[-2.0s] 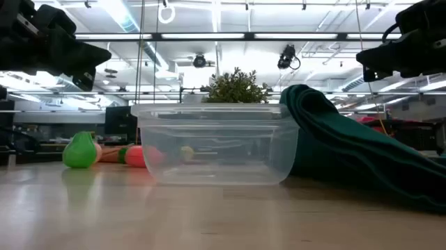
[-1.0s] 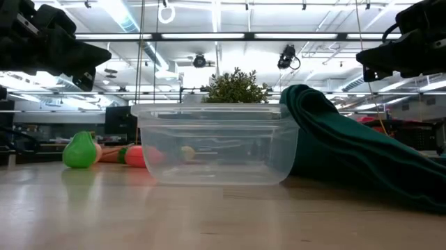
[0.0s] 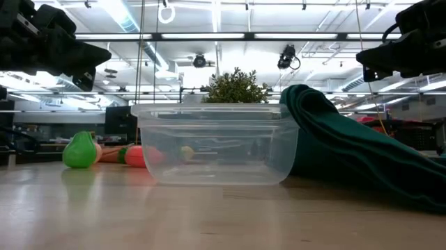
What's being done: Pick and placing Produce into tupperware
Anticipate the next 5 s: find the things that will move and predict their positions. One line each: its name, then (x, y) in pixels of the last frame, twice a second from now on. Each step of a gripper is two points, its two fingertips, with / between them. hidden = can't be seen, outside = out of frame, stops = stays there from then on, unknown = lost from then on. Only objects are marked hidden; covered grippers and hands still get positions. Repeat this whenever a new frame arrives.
robot's left gripper: (110, 58)/(109, 56) (111, 58)/(109, 56) (110, 58)/(109, 56) (112, 59)/(111, 57) (115, 61)/(114, 58) (116, 61)/(115, 59) (116, 61)/(115, 60) (117, 60)/(117, 59) (121, 47)/(120, 44) (113, 9)/(112, 4) outside
robot's right gripper: (359, 57)/(359, 57) (359, 57)/(359, 57) (359, 57)/(359, 57) (359, 57)/(359, 57) (359, 57)/(359, 57) (359, 57)/(359, 57) (356, 54)/(356, 54) (348, 60)/(348, 60) (338, 60)/(338, 64) (341, 35)/(339, 43) (353, 7)/(350, 17)

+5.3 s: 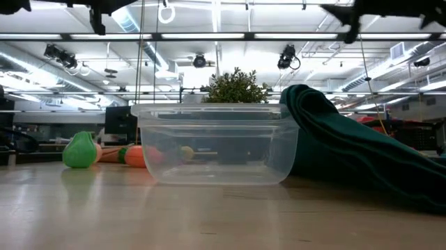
robot's left gripper: outside (141, 13)/(142, 10) (146, 24)/(147, 21) (151, 39)/(153, 37) (158, 49)/(160, 47) (160, 52)/(162, 51) stops
robot's right gripper: outside/(319, 4) (278, 17)/(279, 22) (276, 11)/(278, 15) (279, 21)/(281, 25) (266, 55)/(269, 58) (258, 82)/(262, 85) (262, 90)/(265, 93) (265, 106)/(268, 109) (267, 107)/(271, 108) (282, 119)/(279, 118) (295, 135)/(289, 135)

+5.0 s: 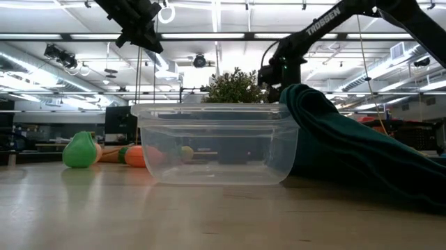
yellow lemon: hidden hidden hidden hidden hidden hidden hidden hidden (294, 75) (303, 51) (304, 35)
robot's left gripper: (161, 52)/(162, 51) (160, 52)/(162, 51) (160, 52)/(162, 51) (160, 52)/(162, 51) (161, 52)/(162, 51) (160, 52)/(162, 52) (160, 52)/(162, 52) (161, 52)/(162, 52) (161, 52)/(162, 52) (158, 55)/(159, 54) (151, 62)/(153, 61)
robot's right gripper: (295, 135)/(289, 135) (290, 144)/(282, 142) (290, 152)/(282, 150) (289, 157)/(282, 155) (288, 159)/(282, 158) (288, 159)/(284, 158) (294, 148)/(290, 147) (290, 111)/(287, 110) (298, 80)/(292, 82) (300, 57)/(294, 63) (310, 37)/(301, 48)

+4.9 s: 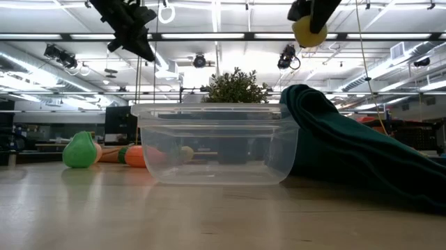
yellow lemon: (309, 31) (282, 53) (251, 90) (230, 91) (231, 114) (227, 130) (234, 138) (242, 147) (246, 152) (249, 155) (251, 155)
robot's right gripper: (311, 37)/(303, 48) (276, 64)/(267, 72) (250, 99)/(244, 105) (226, 96)/(226, 103) (229, 126)/(230, 129) (225, 141)/(226, 144) (239, 160)/(240, 160) (240, 161)/(241, 160) (243, 161)/(244, 160) (246, 158)/(248, 157) (246, 119)/(248, 123)

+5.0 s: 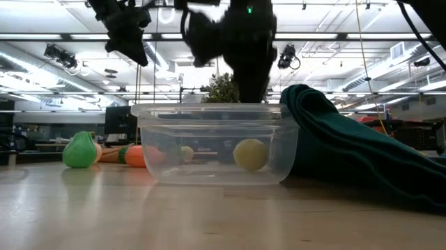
yellow lemon: (251, 155) (255, 155) (258, 155) stops
robot's left gripper: (145, 66)/(147, 64) (145, 66)/(147, 64) (148, 68)/(149, 67) (169, 80)/(171, 78) (191, 87)/(194, 86) (200, 85)/(202, 83) (179, 112)/(189, 109) (174, 131)/(189, 128) (177, 136)/(191, 133) (176, 146)/(189, 144) (178, 152)/(191, 151)
robot's right gripper: (246, 119)/(248, 123) (232, 53)/(241, 63) (281, 18)/(291, 26) (352, 45)/(361, 49) (369, 59)/(372, 63) (371, 58)/(374, 61) (358, 52)/(364, 58) (347, 50)/(355, 58) (340, 52)/(348, 62) stops

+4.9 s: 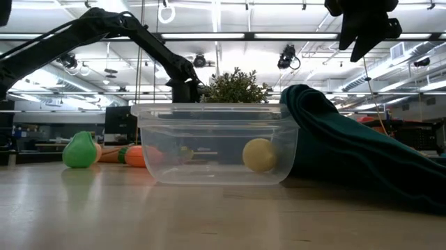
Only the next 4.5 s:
yellow lemon: (186, 154) (186, 154) (188, 154) (188, 154) (186, 154) (185, 154) (185, 154) (186, 154) (186, 154) (186, 140)
robot's left gripper: (176, 152)/(189, 151) (181, 152)/(194, 150) (184, 152)/(196, 150) (183, 152)/(195, 150) (178, 160)/(189, 158) (180, 162)/(189, 161) (180, 162)/(192, 161) (186, 163)/(198, 161) (187, 162)/(196, 162) (188, 147)/(197, 146)

